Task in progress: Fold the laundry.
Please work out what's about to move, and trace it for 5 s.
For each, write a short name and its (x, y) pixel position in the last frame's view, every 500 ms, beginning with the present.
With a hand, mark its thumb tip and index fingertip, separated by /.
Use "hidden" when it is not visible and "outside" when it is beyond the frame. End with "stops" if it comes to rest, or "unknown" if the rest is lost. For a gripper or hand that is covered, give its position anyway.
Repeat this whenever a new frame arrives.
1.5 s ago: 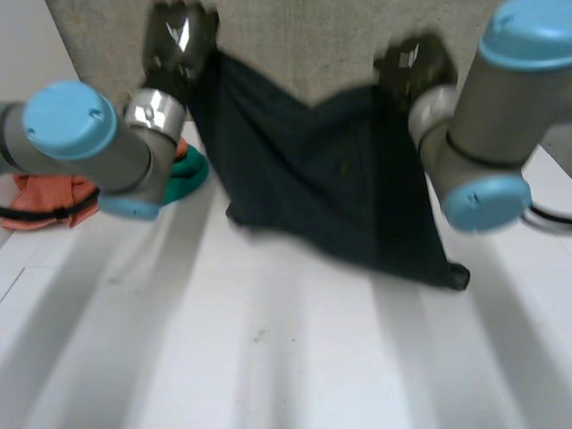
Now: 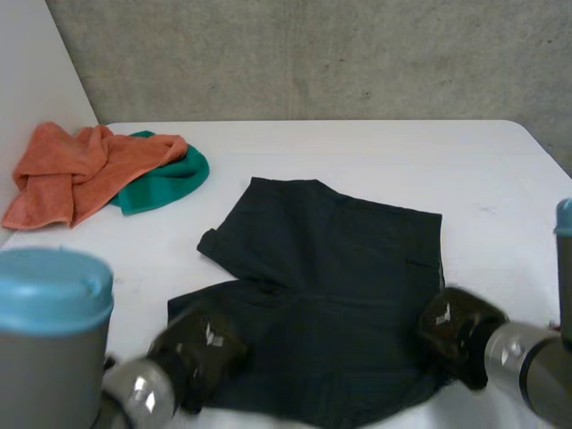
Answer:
black shorts: (320, 306) (324, 275) (327, 245) (333, 233) (354, 241) (350, 251) (338, 256) (336, 257) (334, 259) (399, 228) (464, 197)
left robot hand: (241, 353)/(223, 320) (248, 292)/(249, 244) (254, 230)/(274, 169) (253, 214)/(283, 144) (246, 221)/(272, 141) (259, 207)/(283, 118) (277, 209)/(311, 119) (290, 229)/(340, 139) (302, 248)/(369, 160) (299, 245)/(363, 151) (296, 241)/(356, 143)
right robot hand: (433, 356)/(420, 329) (429, 331)/(415, 285) (425, 306)/(410, 241) (443, 270)/(431, 223) (396, 233)/(385, 204) (356, 219)/(336, 166) (366, 240)/(345, 167) (383, 275)/(369, 198) (399, 310)/(394, 230) outside outside

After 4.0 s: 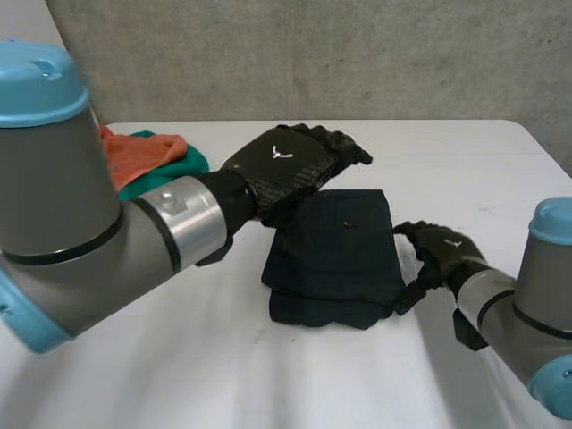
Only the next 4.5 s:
black shorts: (334, 259) (399, 228) (464, 197) (529, 166) (547, 182) (554, 187) stops
left robot hand: (302, 248)/(369, 160) (299, 245)/(363, 151) (296, 241)/(356, 143) (293, 237)/(349, 134) (294, 245)/(349, 144) (249, 231)/(296, 137) (134, 185)/(160, 110) (76, 189)/(90, 134) (72, 164)/(77, 137) (90, 80)/(91, 61)
right robot hand: (399, 310)/(394, 230) outside outside outside outside outside (374, 292)/(336, 214) (385, 316)/(345, 238) (391, 328)/(350, 247) (402, 312)/(364, 227)

